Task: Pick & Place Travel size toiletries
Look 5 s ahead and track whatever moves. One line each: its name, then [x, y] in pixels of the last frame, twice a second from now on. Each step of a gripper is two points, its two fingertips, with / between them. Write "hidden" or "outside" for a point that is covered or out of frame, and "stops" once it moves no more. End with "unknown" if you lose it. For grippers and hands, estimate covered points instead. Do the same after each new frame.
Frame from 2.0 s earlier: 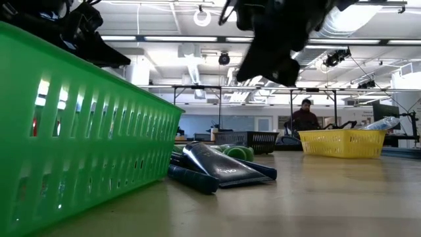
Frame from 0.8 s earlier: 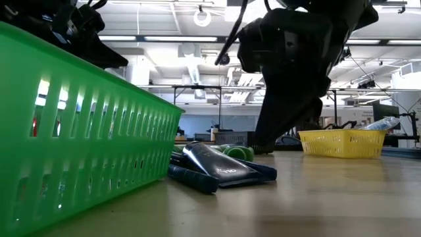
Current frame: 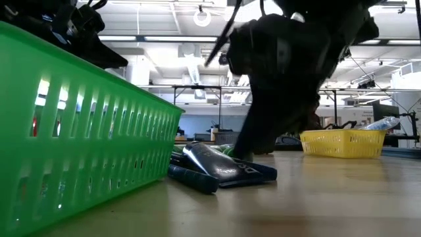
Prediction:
dark blue razor: [245, 166] [254, 164] [256, 159] stops
small green bottle: [237, 155] [242, 155] [254, 154] [258, 153] [258, 153] [258, 152] [255, 152] stops
robot's right gripper: [235, 150]/[235, 150] [231, 165]/[231, 165] [240, 158]/[240, 158] [246, 128]/[246, 128] [263, 136]/[263, 136] [261, 145]/[261, 145] [255, 143]/[255, 143] [253, 124]/[253, 124] [264, 122]/[266, 124] [265, 125]/[267, 127] [274, 159]/[275, 156]

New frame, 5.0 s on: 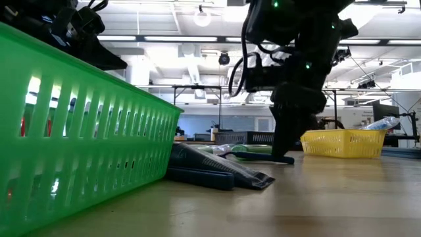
dark blue razor: [257, 157] [257, 157] [257, 157] [257, 157] [253, 111] [241, 34] [244, 29] [243, 30] [238, 18] [214, 8] [190, 8]
robot's left gripper: [126, 65]/[126, 65] [126, 65]/[126, 64] [126, 65]/[126, 65] [126, 65]/[126, 65] [126, 65]/[126, 65] [126, 67]/[126, 66] [127, 72]/[127, 72] [129, 73]/[126, 69] [136, 66]/[133, 56] [165, 37]/[160, 25] [173, 17]/[168, 4]
robot's right gripper: [274, 159]/[275, 156] [276, 162]/[277, 159] [277, 164]/[277, 162] [278, 163]/[278, 163] [268, 113]/[268, 114] [258, 44]/[258, 45] [258, 38]/[258, 39] [257, 41]/[257, 42] [253, 32]/[253, 33] [223, 18]/[223, 19] [190, 21]/[191, 22]

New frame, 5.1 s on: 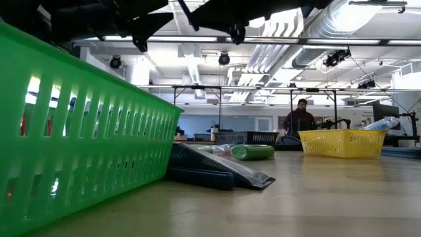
dark blue razor: [185, 9] [184, 3] [185, 4] [187, 5] [187, 6] [187, 6] [187, 6] [185, 6] [183, 7] [179, 10] [164, 20]
robot's left gripper: [175, 16]/[171, 3] [179, 4]/outside [187, 3]/outside outside outside outside outside outside [194, 8]/[193, 5] [191, 10]/[191, 6] [181, 21]/[182, 17]
robot's right gripper: [190, 19]/[191, 21] [189, 11]/[190, 12] [189, 9]/[190, 11] [190, 15]/[191, 16] [191, 16]/[191, 17] [191, 16]/[191, 17] [189, 12]/[192, 20] [223, 6]/[225, 16] [271, 9]/[271, 13] [276, 16]/[275, 18] [279, 22]/[279, 22]

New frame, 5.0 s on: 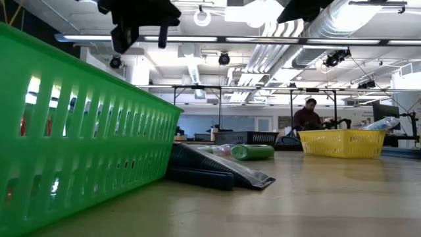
dark blue razor: [164, 20] [146, 51] [102, 53] [76, 71] [50, 100] [52, 134] [55, 168] [56, 182] stops
robot's left gripper: [181, 21]/[182, 17] [169, 54]/[171, 49] [155, 35]/[157, 28] [124, 71]/[126, 66] [118, 84]/[120, 70] [136, 89]/[140, 67] [220, 79]/[220, 78] [271, 69]/[272, 68] [259, 98]/[259, 98] [233, 63]/[233, 63] [193, 42]/[193, 42]
robot's right gripper: [279, 22]/[279, 22] [279, 22]/[279, 22] [279, 22]/[279, 22] [277, 25]/[276, 25] [275, 29]/[275, 30] [276, 30]/[276, 30] [276, 30]/[276, 30] [277, 31]/[277, 31] [276, 38]/[276, 38] [281, 48]/[280, 48] [280, 43]/[280, 43]

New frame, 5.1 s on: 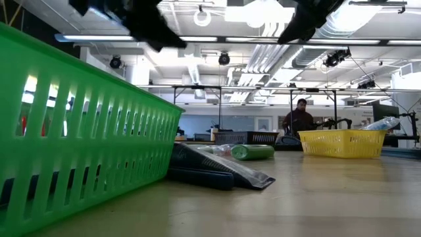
robot's left gripper: [187, 47]/[187, 47] [175, 68]/[175, 68] [155, 52]/[155, 52] [136, 36]/[136, 36] [131, 34]/[131, 34] [137, 42]/[137, 42] [139, 44]/[139, 44] [139, 44]/[139, 44] [140, 46]/[140, 46] [139, 39]/[139, 39] [139, 39]/[139, 39]
robot's right gripper: [280, 43]/[280, 43] [268, 46]/[268, 46] [248, 53]/[248, 54] [248, 48]/[248, 49] [245, 67]/[245, 67] [239, 71]/[239, 71] [226, 55]/[226, 56] [214, 79]/[216, 81] [213, 112]/[213, 111] [217, 141]/[216, 139] [210, 143]/[209, 141]

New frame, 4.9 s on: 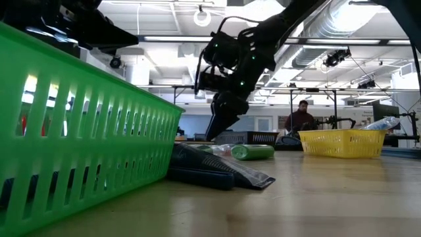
toothbrush in clear and red wrapper: [217, 150] [217, 151] [217, 152] [216, 152] [215, 145] [220, 82] [266, 65] [305, 89] [337, 107] [339, 107] [363, 125]
robot's right gripper: [208, 140]/[208, 138] [220, 154]/[216, 151] [222, 154]/[219, 151] [221, 153]/[220, 152] [219, 145]/[219, 145] [227, 81]/[227, 81] [274, 66]/[274, 66] [321, 95]/[321, 95] [348, 105]/[348, 105] [350, 105]/[350, 105] [345, 105]/[348, 102]

